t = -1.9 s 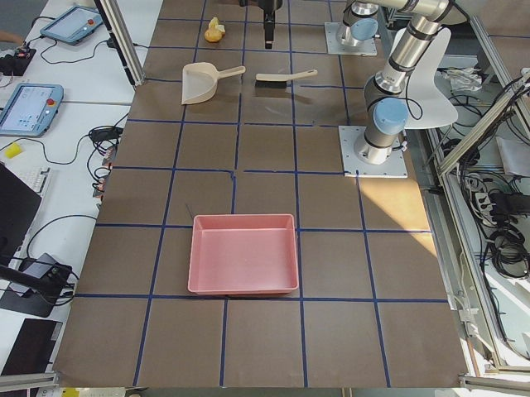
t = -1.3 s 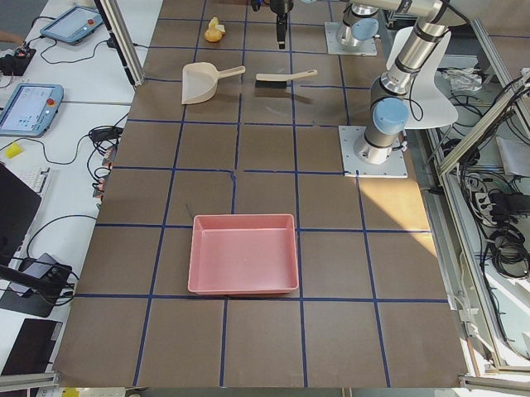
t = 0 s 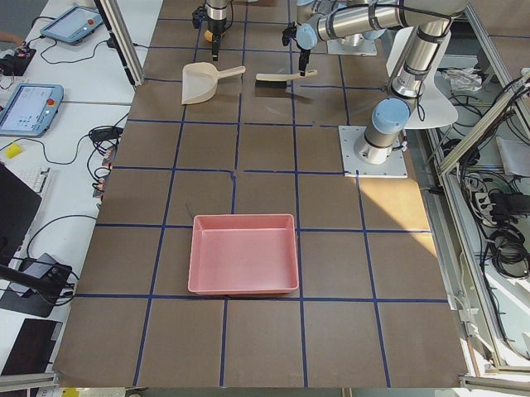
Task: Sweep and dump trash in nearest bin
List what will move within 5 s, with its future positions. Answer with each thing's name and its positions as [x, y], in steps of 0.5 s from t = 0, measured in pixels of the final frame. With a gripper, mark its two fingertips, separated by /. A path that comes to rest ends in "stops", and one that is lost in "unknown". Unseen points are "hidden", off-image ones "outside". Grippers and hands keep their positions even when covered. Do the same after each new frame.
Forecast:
beige hand brush with black bristles: [280, 79] [280, 79] [280, 79] [281, 77] [282, 74] [281, 71] [278, 68] [256, 55] [232, 42] [211, 30] [213, 29]
beige dustpan: [204, 81] [204, 81] [204, 81] [204, 81] [204, 81] [204, 80] [203, 79] [206, 55] [221, 28] [238, 6] [244, 7]
robot's left gripper: [303, 76]/[306, 64] [304, 80]/[307, 69] [305, 81]/[308, 71] [306, 80]/[307, 74] [306, 77]/[307, 74] [312, 73]/[313, 70] [310, 68]/[310, 65] [289, 53]/[288, 49] [258, 37]/[258, 33] [244, 29]/[244, 25] [247, 30]/[248, 27]
robot's right gripper: [217, 62]/[219, 50] [220, 74]/[221, 63] [222, 77]/[224, 66] [226, 80]/[227, 69] [230, 82]/[230, 72] [231, 82]/[232, 75] [231, 77]/[232, 74] [232, 54]/[232, 51] [248, 8]/[247, 4] outside outside

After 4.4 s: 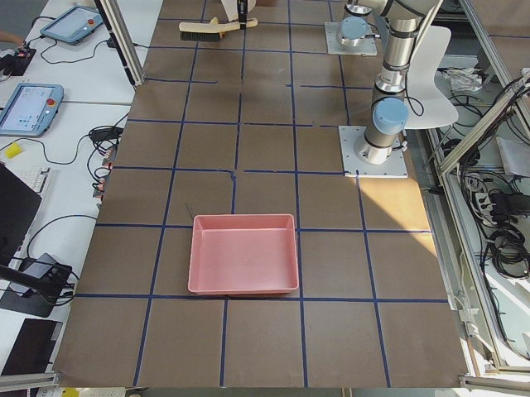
beige hand brush with black bristles: [210, 30] [213, 29] [215, 28] [216, 29] [215, 33] [214, 36] [217, 34] [226, 28] [237, 21] [246, 15] [246, 23]
beige dustpan: [238, 6] [244, 6] [250, 7] [251, 9] [247, 11] [243, 14] [241, 16] [239, 17] [238, 17] [237, 16] [236, 11]
orange potato-like lump: [213, 36] [213, 36] [213, 36] [213, 35] [214, 35] [214, 34] [218, 31] [222, 25] [226, 20] [230, 14] [232, 10]
pale bread piece: [214, 24] [214, 24] [214, 24] [214, 24] [214, 24] [214, 24] [216, 23] [220, 20] [226, 14] [232, 10] hidden
robot's left gripper: [244, 29]/[244, 25] [247, 29]/[248, 26] [244, 33]/[246, 30] [235, 35]/[237, 32] [227, 37]/[230, 35] [230, 43]/[232, 41] [235, 44]/[237, 42] [240, 37]/[242, 35] [252, 30]/[255, 29] [259, 27]/[262, 25] [263, 22]/[265, 20]

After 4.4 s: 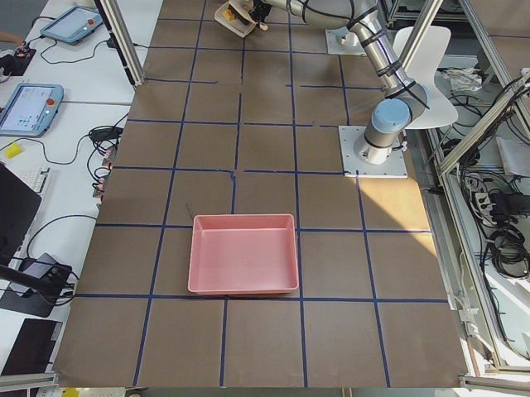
beige hand brush with black bristles: [246, 14] [246, 22] [246, 30] [246, 38] [257, 66] [264, 77] stops
beige dustpan: [237, 17] [236, 12] [236, 7] [235, 3] hidden hidden hidden hidden hidden hidden hidden
orange potato-like lump: [229, 15] [232, 10] [234, 6] [237, 2] hidden hidden hidden hidden hidden hidden hidden
robot's left gripper: [259, 28]/[261, 26] [262, 22]/[265, 20] [263, 22]/[266, 21] [268, 44]/[270, 41] [284, 67]/[285, 64] [291, 75]/[291, 72] [290, 76]/[290, 73] [290, 76]/[290, 73] [290, 77]/[290, 72] [288, 76]/[288, 69] [271, 63]/[272, 50]

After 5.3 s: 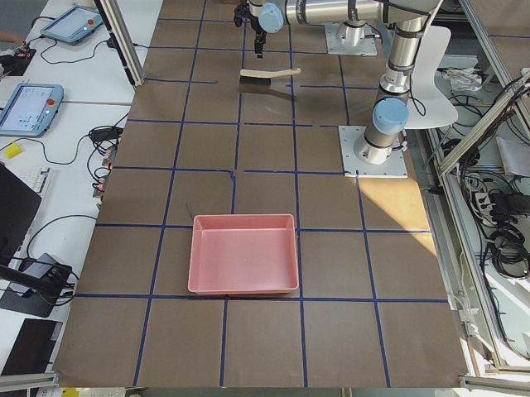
beige dustpan: hidden hidden hidden hidden hidden hidden hidden hidden [206, 12] [201, 38] [199, 58]
robot's left gripper: [260, 58]/[263, 44] [246, 53]/[250, 38] [238, 51]/[243, 35] [242, 54]/[247, 38] stops
robot's right gripper: outside outside outside outside outside outside outside outside [233, 4]/[233, 1] [229, 35]/[229, 32] [229, 56]/[229, 52]

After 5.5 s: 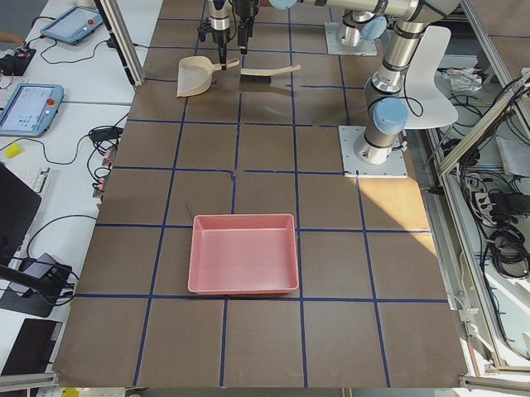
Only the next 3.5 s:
robot's right gripper: [226, 71]/[226, 67] [226, 72]/[226, 69] [224, 72]/[224, 68] [224, 72]/[224, 69] [224, 73]/[224, 68] [216, 64]/[217, 54] [216, 30]/[219, 20] outside

